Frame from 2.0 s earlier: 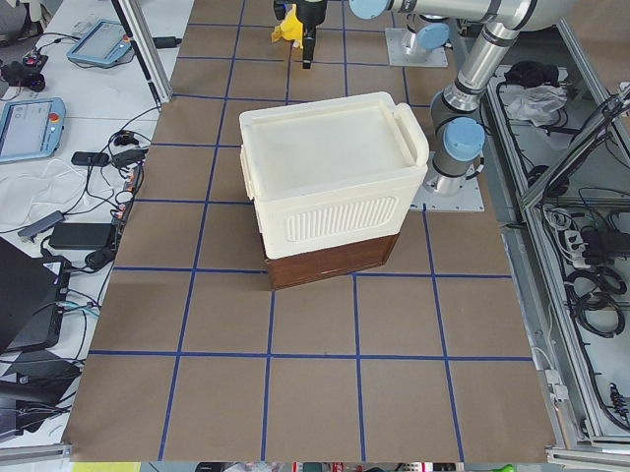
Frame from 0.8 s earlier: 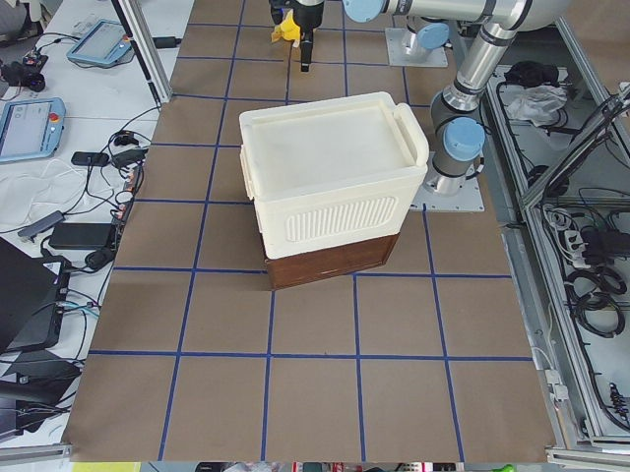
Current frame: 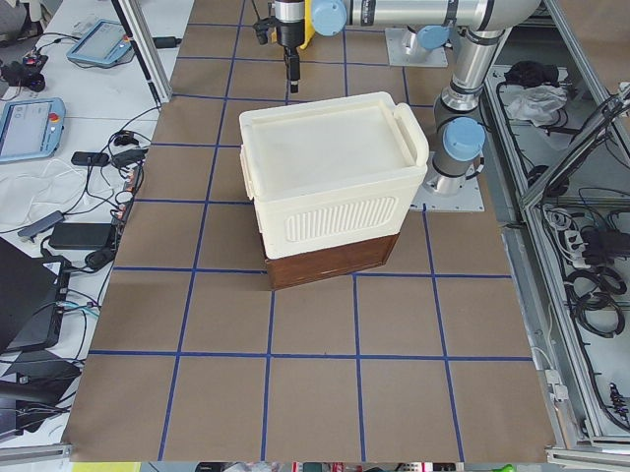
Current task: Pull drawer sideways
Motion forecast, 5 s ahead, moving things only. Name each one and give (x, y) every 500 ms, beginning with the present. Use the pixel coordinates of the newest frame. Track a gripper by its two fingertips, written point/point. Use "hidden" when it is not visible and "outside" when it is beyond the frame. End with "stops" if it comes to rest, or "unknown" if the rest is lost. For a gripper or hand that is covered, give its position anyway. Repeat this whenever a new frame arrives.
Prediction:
black two-finger gripper: (294, 92)/(294, 87) (290, 110)/(290, 104) (291, 130)/(293, 124) (293, 144)/(295, 137) (295, 150)/(296, 143) (297, 156)/(297, 149) (298, 161)/(297, 154) (298, 165)/(297, 157) stops

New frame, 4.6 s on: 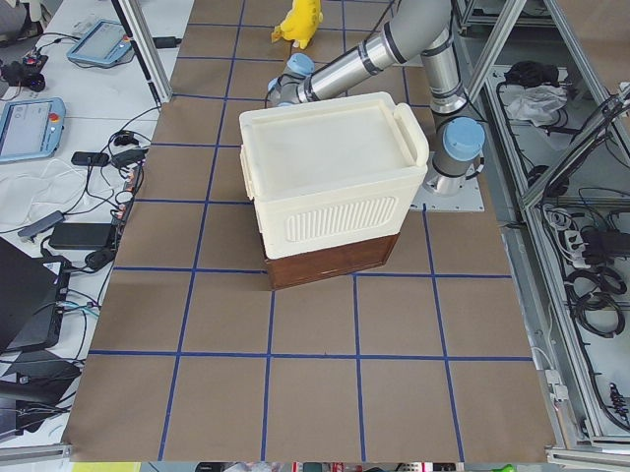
black two-finger gripper: (298, 164)/(297, 160) (298, 163)/(297, 160) (297, 162)/(297, 159) (297, 161)/(297, 158) (297, 161)/(297, 158) (296, 160)/(296, 157) (296, 159)/(296, 156) (296, 157)/(296, 154) (295, 153)/(295, 150) (294, 148)/(294, 145) (294, 144)/(294, 141)

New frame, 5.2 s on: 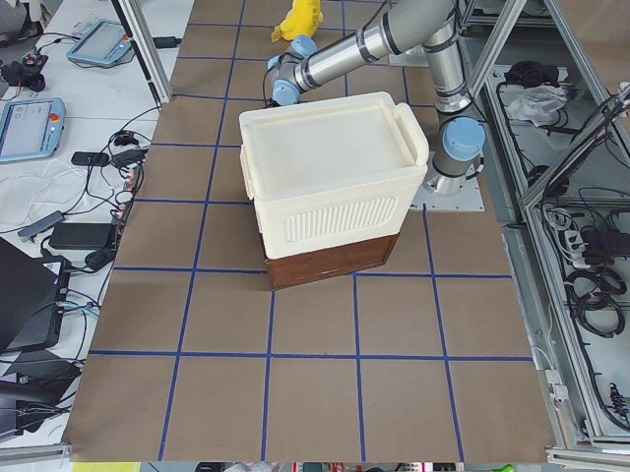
black two-finger gripper: (293, 143)/(293, 140) (292, 138)/(292, 135) (292, 135)/(292, 132) (291, 132)/(291, 129) (291, 130)/(291, 127) (291, 128)/(291, 125) (291, 128)/(291, 124) (291, 128)/(291, 122) (291, 127)/(292, 119) (289, 115)/(293, 108) (291, 95)/(296, 89)

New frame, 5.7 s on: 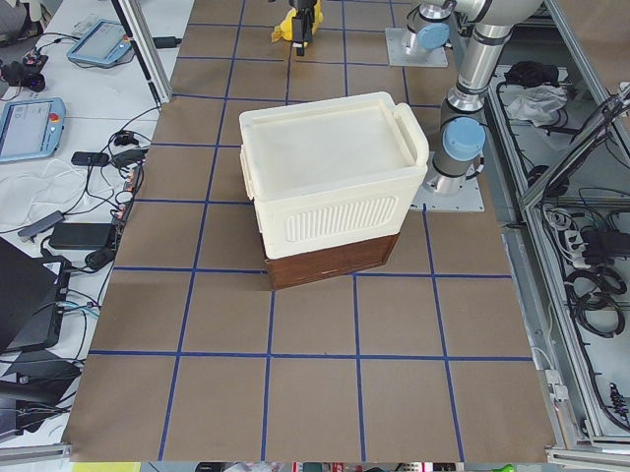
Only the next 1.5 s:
black two-finger gripper: (300, 56)/(301, 50) (295, 57)/(297, 52) (290, 58)/(292, 53) (286, 59)/(288, 54)

